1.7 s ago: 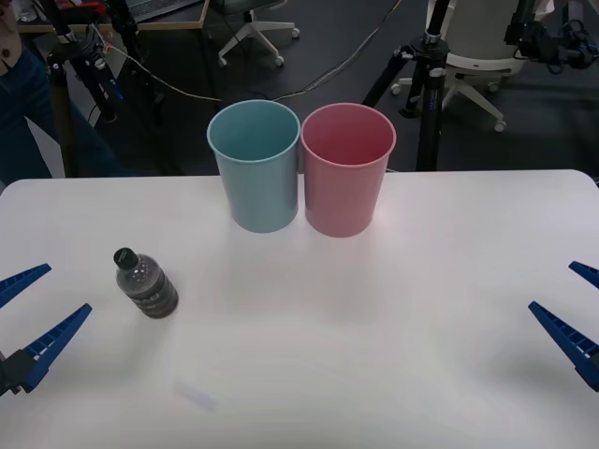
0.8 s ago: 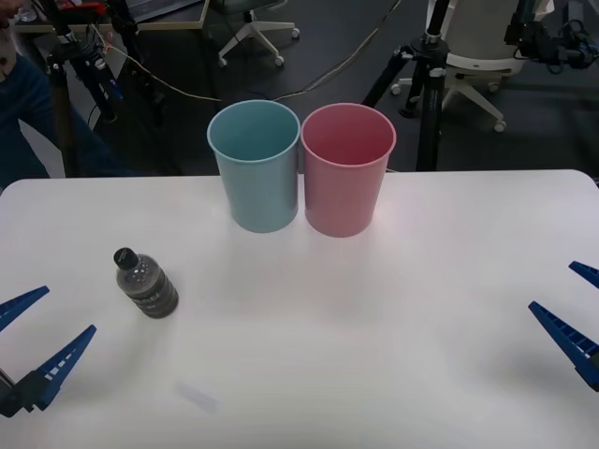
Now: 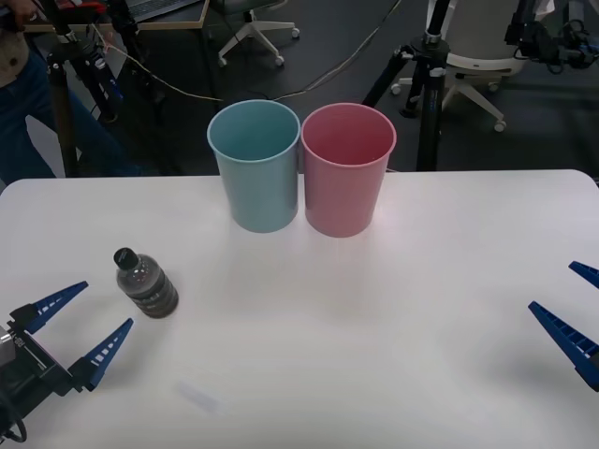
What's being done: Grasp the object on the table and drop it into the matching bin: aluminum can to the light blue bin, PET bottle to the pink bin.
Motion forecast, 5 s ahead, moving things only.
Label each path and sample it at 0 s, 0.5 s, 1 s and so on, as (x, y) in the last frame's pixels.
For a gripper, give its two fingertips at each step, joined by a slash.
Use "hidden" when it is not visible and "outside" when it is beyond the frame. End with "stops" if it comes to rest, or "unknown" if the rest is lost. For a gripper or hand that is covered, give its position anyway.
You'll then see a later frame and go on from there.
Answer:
PET bottle with black cap: (147, 284) (147, 284) (146, 282) (144, 280) (142, 279) (136, 282) (130, 284) (124, 281) (124, 247) (173, 182) (221, 127)
robot's left gripper: (128, 321)/(86, 287) (148, 308)/(108, 276) (168, 292)/(129, 262) (179, 281)/(140, 252) (164, 266)/(152, 258) (163, 269)/(152, 261) (151, 286)/(141, 278) (143, 266)/(133, 256) (147, 238)/(136, 226) (202, 172)/(192, 160) (244, 123)/(235, 112)

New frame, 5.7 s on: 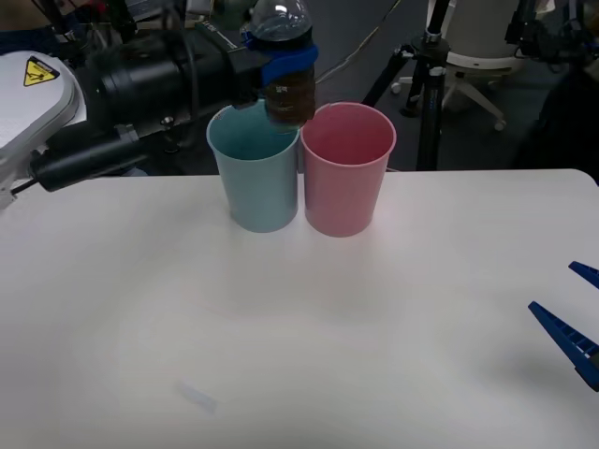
PET bottle with black cap: (285, 55) (313, 54) (342, 53) (356, 58) (356, 68) (348, 165) hidden hidden hidden hidden hidden
robot's left gripper: (315, 41)/(303, 33) (358, 25)/(344, 18) (374, 37)/(360, 30) (379, 48)/(365, 42) (389, 52)/(357, 39) (405, 63)/(353, 42) (407, 60)/(355, 40) (376, 56)/(330, 29) (334, 51)/(294, 24) (279, 70)/(245, 39) (225, 110)/(193, 76)

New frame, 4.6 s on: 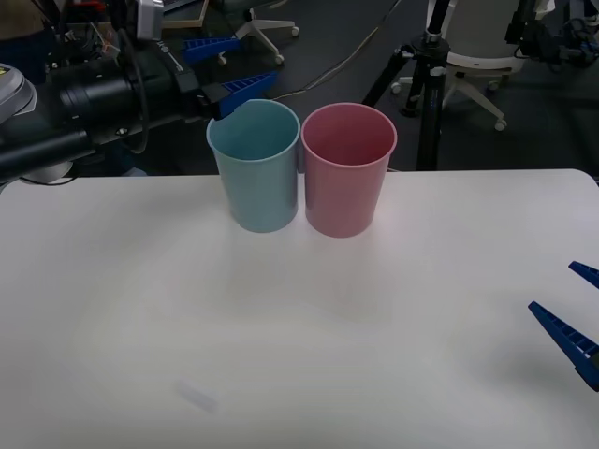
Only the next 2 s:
robot's left gripper: (268, 78)/(234, 46) (214, 118)/(182, 83) (149, 170)/(116, 133) (102, 202)/(62, 174) (86, 246)/(40, 223)

